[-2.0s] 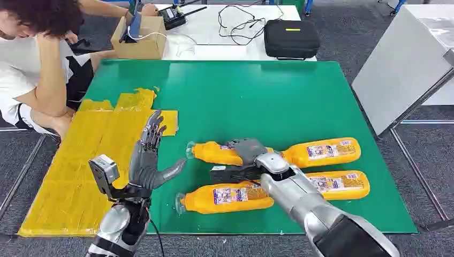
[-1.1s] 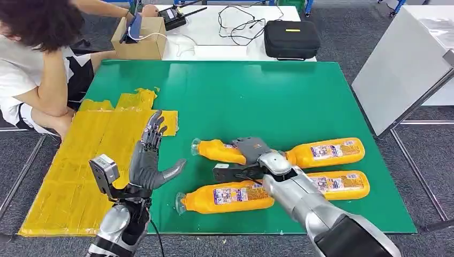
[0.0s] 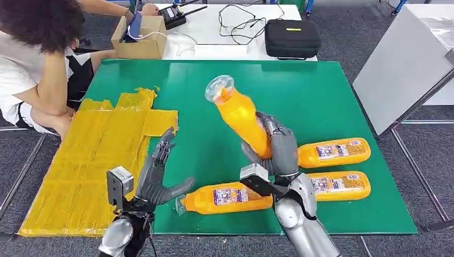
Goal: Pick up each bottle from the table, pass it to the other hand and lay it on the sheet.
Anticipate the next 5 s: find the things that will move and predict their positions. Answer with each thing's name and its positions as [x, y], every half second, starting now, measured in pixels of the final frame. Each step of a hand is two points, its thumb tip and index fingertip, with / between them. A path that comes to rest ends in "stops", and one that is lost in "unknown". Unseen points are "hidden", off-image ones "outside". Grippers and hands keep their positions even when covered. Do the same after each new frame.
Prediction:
orange detergent bottle: [243, 121] [210, 147] [191, 161] [181, 164] [174, 166] [171, 165] [170, 165] [155, 152] [142, 140] [128, 128] [118, 131]
left robot hand: [193, 180]/[172, 128] [194, 181]/[174, 131] [193, 184]/[184, 136] [191, 184]/[189, 138] [190, 180]/[186, 140] [187, 175]/[183, 150] [187, 175]/[183, 150] [172, 157]/[165, 135] [159, 148]/[155, 124] [145, 139]/[146, 113] [135, 142]/[137, 117]
right robot hand: [243, 146]/[257, 114] [218, 173]/[224, 139] [200, 186]/[203, 153] [194, 188]/[194, 154] [188, 190]/[188, 156] [185, 188]/[185, 154] [182, 187]/[184, 154] [176, 201]/[182, 148] [189, 194]/[214, 137] [204, 186]/[248, 125] [220, 178]/[281, 117]
human hand on the left: [51, 37]/[65, 27] [44, 29]/[59, 19] [40, 22]/[55, 14] [40, 22]/[55, 13] [45, 25]/[59, 16] [51, 30]/[65, 21] [51, 31]/[65, 21] [51, 33]/[65, 23] stops

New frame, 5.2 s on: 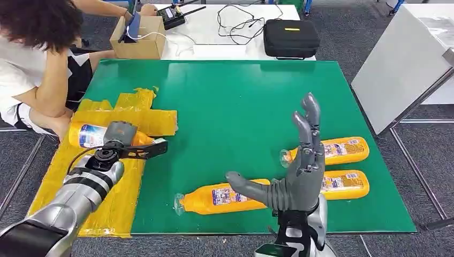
orange detergent bottle: [115, 138] [113, 143] [116, 143] [118, 140] [121, 138] [121, 138] [121, 138] [123, 132] [132, 103] [141, 75] [148, 56]
orange detergent bottle: [225, 198] [225, 198] [225, 198] [225, 198] [225, 198] [225, 198] [225, 198] [225, 197] [224, 192] [223, 187] [222, 184]
left robot hand: [132, 148]/[133, 126] [131, 150]/[132, 129] [133, 150]/[133, 126] [143, 149]/[141, 122] [154, 146]/[145, 112] [158, 142]/[139, 101] [157, 149]/[133, 106] [157, 154]/[127, 109] [159, 156]/[126, 109] [161, 157]/[124, 108] [162, 158]/[124, 108]
right robot hand: [228, 175]/[296, 114] [227, 172]/[291, 111] [224, 166]/[279, 107] [222, 169]/[266, 111] [216, 186]/[234, 133] [217, 206]/[210, 161] [233, 209]/[225, 166] [246, 211]/[237, 171] [243, 209]/[235, 170] [240, 208]/[234, 169] [238, 205]/[233, 167]
human hand on the left: [52, 34]/[67, 25] [48, 33]/[64, 23] [54, 35]/[68, 26] [57, 38]/[71, 28] [56, 38]/[71, 28] [56, 37]/[71, 30] [58, 34]/[73, 36] [66, 34]/[79, 41] [92, 41]/[108, 47] [119, 49]/[136, 54] [137, 53]/[156, 56]

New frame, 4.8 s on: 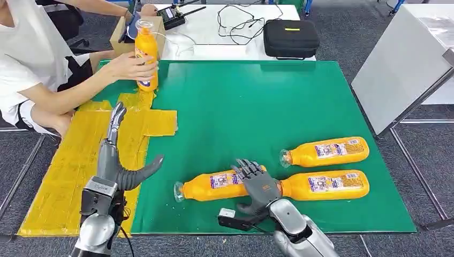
orange detergent bottle: [222, 185] [221, 183] [223, 185] [223, 184] [224, 183] [225, 178] [227, 161] [238, 145] [251, 135] [213, 145] [184, 155]
left robot hand: [162, 158]/[123, 108] [163, 158]/[125, 108] [165, 158]/[127, 108] [168, 159]/[132, 109] [171, 160]/[136, 110] [174, 162]/[141, 111] [176, 167]/[147, 112] [176, 174]/[158, 115] [175, 182]/[173, 121] [182, 178]/[179, 119] [184, 176]/[181, 119]
right robot hand: [238, 207]/[233, 168] [237, 204]/[231, 165] [238, 198]/[235, 161] [239, 198]/[236, 163] [240, 197]/[238, 165] [242, 194]/[241, 163] [245, 182]/[252, 147] [251, 171]/[267, 135] [253, 164]/[276, 131] [222, 173]/[238, 136] [198, 183]/[210, 144]
human hand on the left: [135, 54]/[153, 58] [140, 53]/[160, 53] [128, 65]/[144, 73] [102, 57]/[119, 67] [77, 50]/[94, 61] [58, 44]/[75, 56] [63, 42]/[79, 49] [67, 40]/[83, 45] [64, 40]/[80, 46] [46, 38]/[61, 42] [33, 33]/[49, 27]

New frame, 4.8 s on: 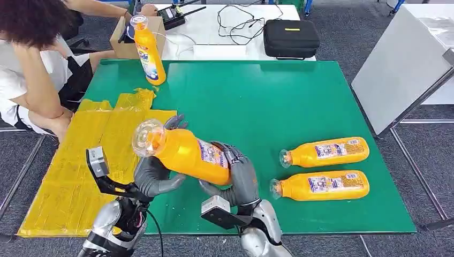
orange detergent bottle: [187, 154] [181, 155] [176, 157] [170, 158] [162, 151] [153, 145] [142, 143] [133, 149] [134, 147] [136, 141] [136, 142]
left robot hand: [184, 177]/[182, 116] [183, 176]/[179, 122] [183, 174]/[176, 128] [183, 173]/[174, 133] [173, 165]/[171, 129] [163, 157]/[168, 125] [155, 154]/[163, 126] [152, 159]/[155, 131] [152, 159]/[152, 130] [154, 157]/[150, 128] [158, 160]/[150, 126]
right robot hand: [201, 182]/[213, 143] [194, 184]/[206, 145] [188, 186]/[199, 148] [182, 187]/[192, 150] [209, 178]/[224, 145] [237, 168]/[256, 140] [260, 159]/[289, 132] [267, 156]/[312, 125] [262, 159]/[314, 124] [257, 162]/[306, 124] [251, 167]/[291, 124]
human hand on the left: [32, 34]/[48, 28] [34, 30]/[50, 25] [35, 27]/[52, 21] [37, 23]/[54, 17] [37, 19]/[55, 14] [37, 15]/[56, 12] stops

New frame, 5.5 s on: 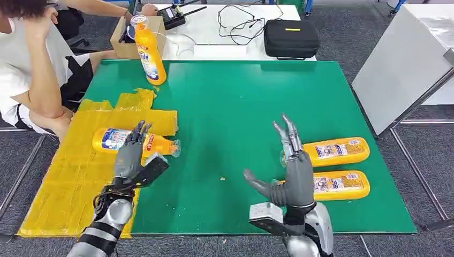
orange detergent bottle: [135, 143] [136, 142] [136, 142] [136, 142] [145, 108] [154, 74] [155, 67] stops
orange detergent bottle: [326, 153] [326, 153] [326, 153] [326, 153] [326, 153] [326, 153] [326, 152] [326, 152] [326, 154] [311, 148] [296, 138]
left robot hand: [162, 163]/[150, 125] [187, 194]/[177, 140] [188, 196]/[178, 141] [188, 197]/[178, 141] [189, 194]/[179, 140] [189, 191]/[180, 140] [191, 187]/[182, 136] [193, 185]/[183, 133] [194, 185]/[187, 134] [194, 187]/[187, 136] [194, 189]/[187, 137]
right robot hand: [245, 172]/[275, 124] [292, 165]/[289, 122] [317, 162]/[312, 121] [323, 167]/[318, 126] [331, 166]/[327, 129] [339, 164]/[337, 132] [337, 163]/[334, 134] [334, 163]/[330, 137] [333, 163]/[328, 143] [318, 161]/[315, 137] [302, 154]/[302, 125]
human hand on the left: [34, 14]/[54, 10] [34, 14]/[55, 10] [52, 19]/[70, 23] [127, 126]/[126, 148] [136, 103]/[146, 119] [146, 80]/[166, 89] [123, 67]/[140, 66] [90, 53]/[103, 47] [58, 33]/[76, 38] [57, 28]/[75, 29] [57, 26]/[75, 26]

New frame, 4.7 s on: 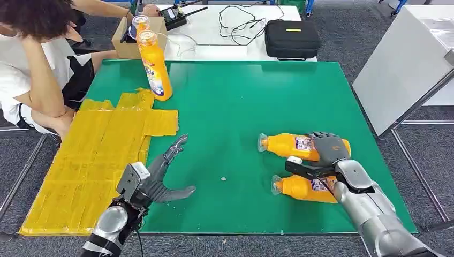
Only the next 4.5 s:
orange detergent bottle: [305, 146] [289, 133] [263, 123] [233, 138] [207, 153] [202, 158] [200, 159] [195, 163] [188, 167] [185, 168]
left robot hand: [194, 188]/[187, 136] [194, 190]/[187, 137] [194, 187]/[186, 134] [195, 185]/[187, 131] [197, 183]/[189, 129] [200, 185]/[192, 128] [202, 187]/[196, 129] [205, 189]/[199, 130] [203, 187]/[198, 129] [201, 187]/[201, 137]
right robot hand: [312, 160]/[309, 135] [295, 150]/[297, 118] [264, 145]/[279, 109] [236, 160]/[248, 124] [217, 175]/[224, 139] [212, 180]/[219, 143] [209, 181]/[216, 146] [203, 185]/[210, 151] [198, 188]/[203, 156] [197, 190]/[200, 156]
human hand on the left: [57, 26]/[75, 26] [57, 27]/[75, 26] [50, 25]/[70, 25] [43, 31]/[60, 26] stops

